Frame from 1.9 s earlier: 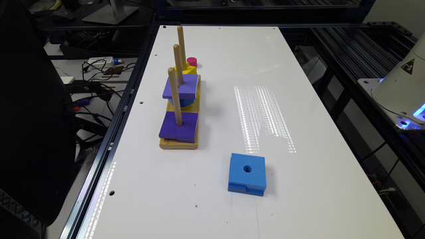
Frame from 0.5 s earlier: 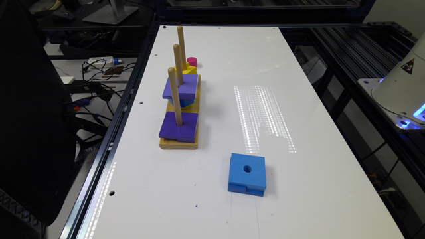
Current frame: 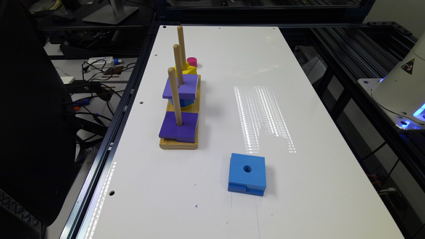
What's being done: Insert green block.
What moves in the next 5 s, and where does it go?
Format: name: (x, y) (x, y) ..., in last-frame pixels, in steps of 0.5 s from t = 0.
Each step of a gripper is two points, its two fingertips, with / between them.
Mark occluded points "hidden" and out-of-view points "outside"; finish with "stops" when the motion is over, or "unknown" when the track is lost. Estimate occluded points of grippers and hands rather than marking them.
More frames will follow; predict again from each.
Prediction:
green block: hidden (226, 2) (214, 25) (208, 36) (202, 48) (199, 55) (199, 55) (197, 55) (190, 56) (181, 58) (176, 61)
white robot gripper: outside (221, 19)/(222, 3) (209, 44)/(211, 26) (203, 55)/(206, 36) (197, 66)/(201, 47) (193, 73)/(198, 53) (194, 73)/(198, 54) (192, 74)/(196, 54) (184, 75)/(189, 56) (176, 77)/(182, 57) (170, 80)/(177, 59)

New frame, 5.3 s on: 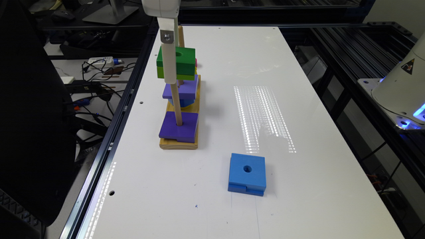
green block: (177, 63) (169, 62) (159, 63) (160, 63) (163, 64) stops
white robot gripper: (171, 82)/(177, 61) (163, 81)/(171, 61) (152, 82)/(162, 61) (154, 82)/(163, 61) (156, 82)/(165, 62) (158, 82)/(166, 62) stops

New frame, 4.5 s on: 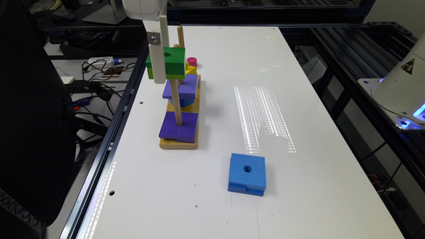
green block: (166, 63) (166, 62) (166, 62) (167, 62) (168, 62) (169, 63) (169, 64) (170, 64) (174, 66) stops
white robot gripper: (160, 82)/(168, 61) (160, 81)/(168, 60) (160, 80)/(168, 60) (160, 80)/(168, 60) (161, 81)/(169, 60) (162, 82)/(170, 61) (163, 83)/(171, 62) (165, 83)/(172, 62) (170, 83)/(177, 62) stops

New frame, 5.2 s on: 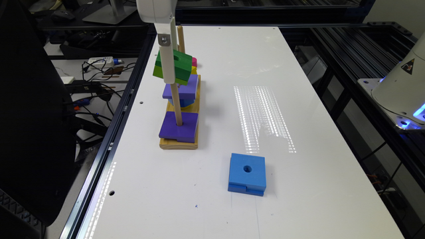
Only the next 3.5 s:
green block: (173, 66) (173, 66) (173, 68) (172, 70) (172, 72) (172, 73) (173, 78) (173, 82)
white robot gripper: (169, 82)/(177, 62) (169, 82)/(176, 61) (169, 84)/(176, 64) (168, 87)/(175, 66) (167, 90)/(174, 69) (167, 92)/(174, 70) (168, 97)/(175, 76) (168, 101)/(175, 79)

